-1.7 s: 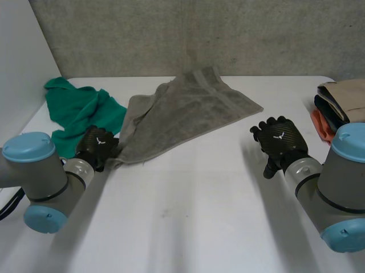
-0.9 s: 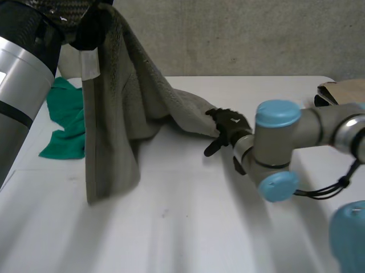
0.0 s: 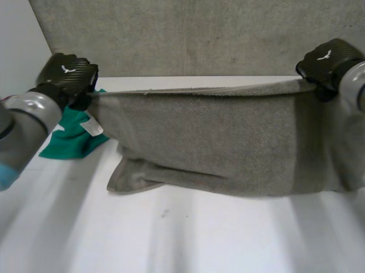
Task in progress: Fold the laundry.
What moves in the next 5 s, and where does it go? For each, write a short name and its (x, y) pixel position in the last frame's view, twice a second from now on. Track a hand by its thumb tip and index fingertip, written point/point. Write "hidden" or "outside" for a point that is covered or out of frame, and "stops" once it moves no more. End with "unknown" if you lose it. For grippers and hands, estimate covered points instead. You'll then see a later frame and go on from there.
gray towel: (225, 141) (207, 118) (201, 112) (212, 135) (218, 160) (221, 167) (223, 163) (224, 163) (235, 164) (235, 166) (212, 167)
left robot hand: (88, 104)/(94, 88) (94, 104)/(98, 88) (96, 111)/(100, 96) (91, 146)/(98, 132) (96, 170)/(107, 157) (123, 146)/(135, 126) (135, 130)/(151, 91) (128, 133)/(146, 82) (124, 148)/(143, 95) (115, 144)/(134, 87) (117, 147)/(134, 91)
right robot hand: (321, 94)/(304, 78) (293, 108)/(281, 93) (281, 133)/(272, 118) (295, 167)/(287, 152) (307, 176)/(298, 162) (304, 155)/(295, 137) (315, 144)/(304, 116) (335, 164)/(324, 136) (332, 153)/(323, 136) (263, 128)/(253, 124) (191, 147)/(179, 155)

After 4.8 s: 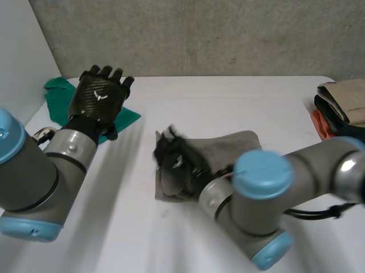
gray towel: (211, 166) (213, 168) (216, 171) (200, 167) (194, 173) (191, 172) (189, 173) (195, 163) (232, 108) (306, 92) (347, 96)
left robot hand: (112, 137)/(131, 80) (124, 162)/(138, 107) (136, 187)/(146, 135) (117, 152)/(125, 92) (141, 144)/(149, 84) (166, 196)/(176, 148) (183, 167)/(212, 115) (197, 137)/(242, 77) (198, 101)/(244, 27) (203, 90)/(246, 10) (214, 96)/(257, 14)
right robot hand: (169, 136)/(157, 152) (224, 162)/(211, 158) (279, 187)/(266, 164) (177, 141)/(161, 159) (213, 172)/(187, 121) (218, 193)/(202, 150) (214, 204)/(197, 157) (216, 196)/(200, 150) (245, 113)/(237, 88) (320, 92)/(312, 76) outside

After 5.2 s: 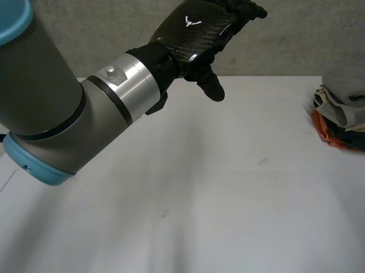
green towel: hidden hidden hidden (84, 118) (117, 77) (200, 159) (197, 158) (195, 156) (207, 124) (211, 104) (219, 126)
left robot hand: (219, 98)/(265, 14) (171, 106)/(203, 46) (122, 114)/(142, 77) (74, 122)/(80, 108) (123, 38)/(128, 24) (220, 160)/(233, 110) (124, 143)/(142, 108) (125, 136)/(142, 107) (125, 75)/(137, 43) (158, 109)/(166, 76) (175, 135)/(181, 111)
right robot hand: outside outside outside (282, 179)/(261, 132) (285, 176)/(264, 129) (306, 167)/(293, 118) (255, 199)/(236, 148) (245, 196)/(228, 164) (261, 102)/(251, 83) (249, 58)/(234, 35) (252, 73)/(236, 50)

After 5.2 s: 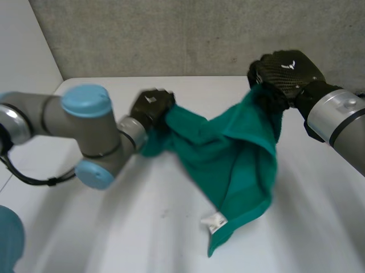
green towel: (225, 158) (194, 61) (197, 179) (189, 178) (180, 174) (169, 156) (170, 149) (170, 153) (170, 157) (175, 122) (185, 61)
left robot hand: (165, 123)/(173, 108) (150, 68)/(156, 48) (134, 206)/(155, 152) (143, 151)/(161, 114) (156, 163)/(169, 142) (141, 98)/(154, 80) (126, 87)/(142, 62) (124, 92)/(139, 69) (122, 98)/(136, 76) outside outside
right robot hand: (268, 102)/(254, 85) (255, 60)/(245, 39) (258, 183)/(226, 138) (264, 165)/(247, 109) (268, 183)/(249, 130) (259, 172)/(241, 124) (243, 166)/(227, 128) (246, 170)/(235, 140) (250, 174)/(242, 153) outside outside

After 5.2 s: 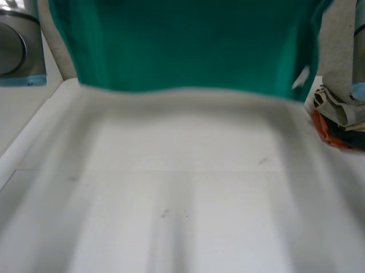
green towel: (188, 37) (194, 108) (201, 179) (196, 166) (197, 167) (197, 167) (204, 168) (224, 169) (187, 175) (187, 175) (183, 176)
left robot hand: outside outside (67, 195)/(79, 179) (96, 144)/(106, 120) (103, 144)/(117, 100) (104, 155)/(118, 105) (104, 162)/(119, 111) (100, 159)/(116, 105) (121, 163)/(136, 110) (168, 182)/(184, 135) (168, 186)/(184, 138)
right robot hand: outside outside (318, 181)/(309, 167) (298, 140)/(286, 118) (313, 148)/(303, 118) (314, 171)/(309, 151) (300, 155)/(289, 147) (279, 88)/(260, 102) (183, 173)/(165, 171) (249, 203)/(235, 163) (235, 194)/(220, 151)

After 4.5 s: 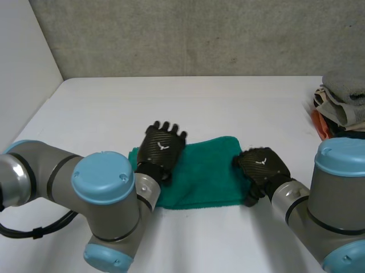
gray towel: (347, 97) (347, 97) (347, 97) (347, 97) (347, 97) (347, 97) (347, 97) (347, 97) (347, 99) (346, 103) (346, 106)
green towel: (187, 175) (183, 176) (180, 178) (176, 179) (173, 176) (171, 173) (191, 153) (303, 64) (349, 41) (350, 62) (352, 83)
left robot hand: (168, 182)/(184, 135) (168, 186)/(184, 138) (169, 189)/(185, 140) (171, 189)/(189, 140) (176, 174)/(210, 126) (181, 159)/(231, 112) (187, 139)/(245, 88) (194, 101)/(237, 25) (177, 74)/(210, 0) (143, 56)/(170, 0) (110, 38)/(131, 0)
right robot hand: (249, 203)/(235, 163) (235, 194)/(220, 151) (220, 184)/(205, 139) (206, 178)/(191, 131) (197, 183)/(182, 143) (187, 189)/(173, 155) (180, 193)/(165, 165) outside outside outside (338, 50)/(362, 9)

